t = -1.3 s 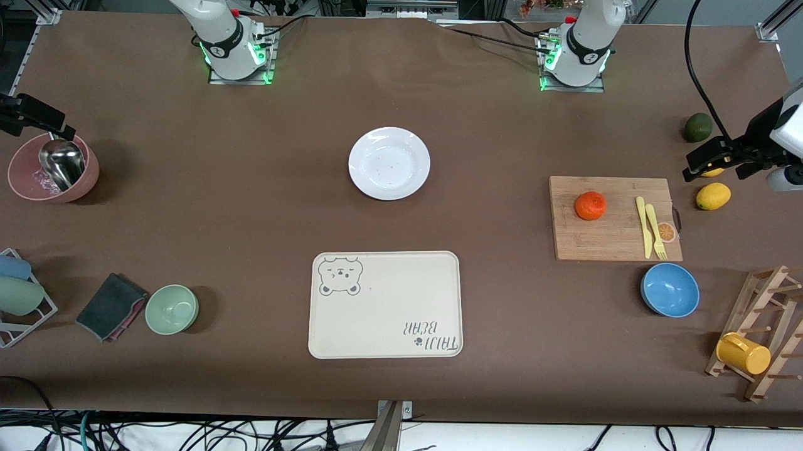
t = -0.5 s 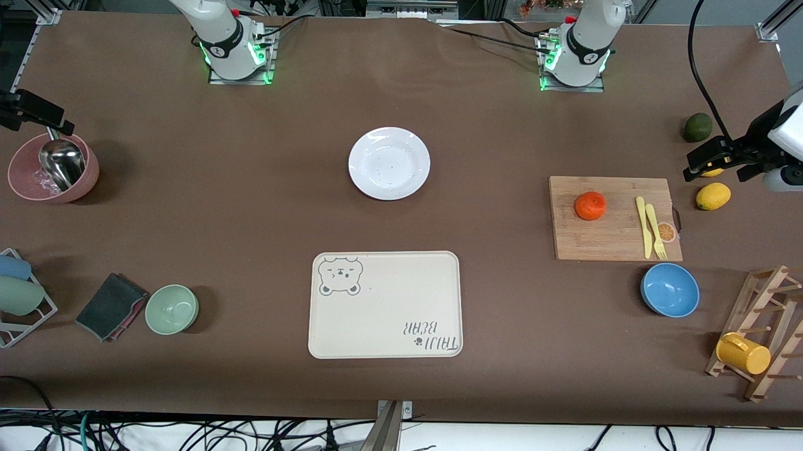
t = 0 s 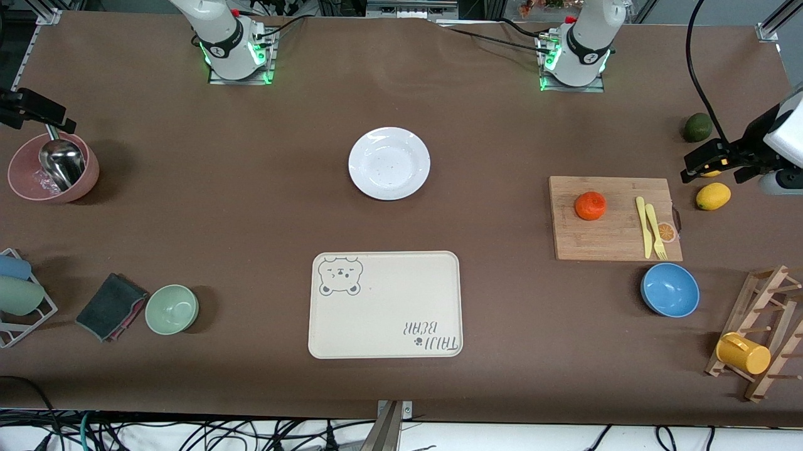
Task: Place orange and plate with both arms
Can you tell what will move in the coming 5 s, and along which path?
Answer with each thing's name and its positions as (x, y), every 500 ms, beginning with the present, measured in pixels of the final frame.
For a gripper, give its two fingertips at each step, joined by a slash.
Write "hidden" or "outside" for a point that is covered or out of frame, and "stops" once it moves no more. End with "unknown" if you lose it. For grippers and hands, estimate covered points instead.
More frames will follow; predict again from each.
orange: (590, 205) (590, 205) (590, 205) (590, 205) (590, 205) (590, 205) (590, 205) (590, 205) (590, 205) (589, 207) (565, 213)
robot's left gripper: (684, 177)/(734, 178) (683, 176)/(732, 176) (681, 177)/(731, 177) (680, 177)/(729, 178) (678, 177)/(727, 178) (663, 197)/(709, 198) (611, 231)/(648, 231) (589, 225)/(623, 226) (579, 214)/(612, 214) (575, 205)/(604, 205) (561, 215)/(586, 212)

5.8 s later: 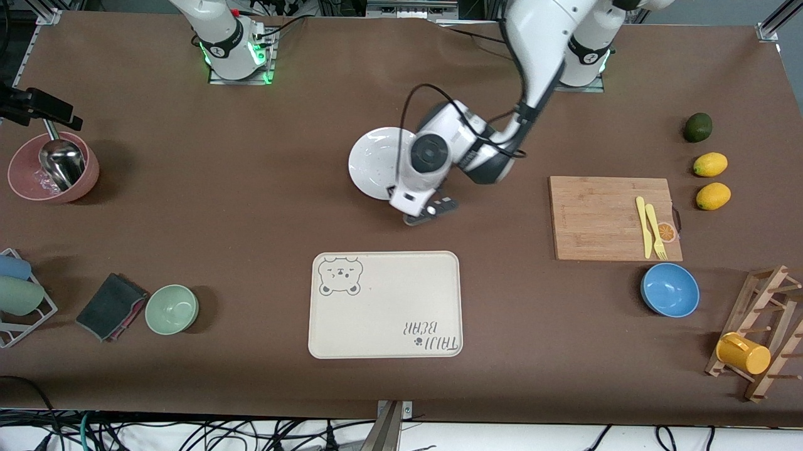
robot's left gripper: (401, 195)/(425, 187) (363, 160)/(385, 153) (373, 178)/(403, 166) (441, 215)/(475, 203) (529, 248)/(565, 239) (593, 248)/(631, 243) (647, 241)/(688, 240) (663, 220)/(708, 221) (671, 218)/(711, 219) (659, 215)/(703, 220) (681, 185)/(735, 190)
robot's right gripper: (31, 121)/(78, 125) (30, 121)/(78, 126) (28, 125)/(76, 129) (45, 135)/(93, 136) (99, 159)/(144, 155) (183, 176)/(210, 165) (262, 188)/(285, 178) (310, 183)/(331, 170) (328, 171)/(346, 157) (338, 162)/(351, 153) (345, 158)/(354, 151)

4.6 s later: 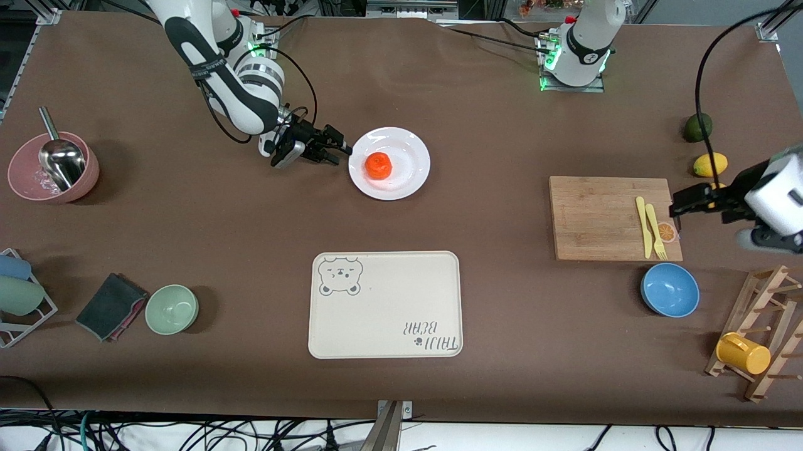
orange: (378, 165) (378, 165) (378, 165) (382, 159) (389, 150) (391, 166) (390, 207) (373, 265) (367, 294) stops
white plate: (389, 163) (389, 163) (389, 163) (390, 162) (393, 162) (393, 181) (389, 225) (370, 283) (362, 311) stops
robot's left gripper: (673, 210)/(723, 216) (682, 181)/(736, 186) (682, 163)/(736, 169) (683, 164)/(736, 170) (683, 164)/(736, 169) (680, 167)/(731, 172) (679, 167)/(730, 173) (676, 167)/(728, 173) (671, 169)/(721, 175) stops
robot's right gripper: (339, 162)/(351, 153) (347, 157)/(355, 150) (351, 155)/(357, 151) (355, 155)/(358, 153) (358, 156)/(359, 155) (358, 167)/(359, 166) (353, 206)/(354, 206) (337, 260)/(337, 260) (331, 286)/(331, 286) (333, 285)/(336, 286) (298, 291)/(314, 287)

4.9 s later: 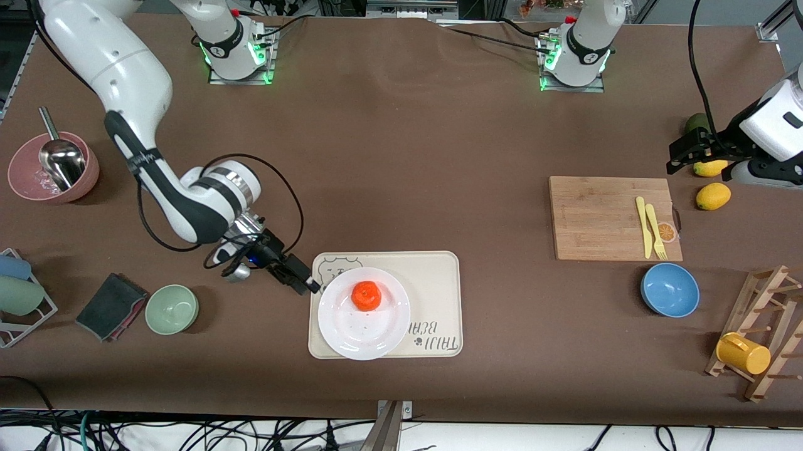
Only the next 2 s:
robot's right gripper: (304, 292)/(317, 290) (257, 276)/(281, 259) (186, 254)/(209, 230) (114, 202)/(145, 180) (72, 154)/(117, 150)

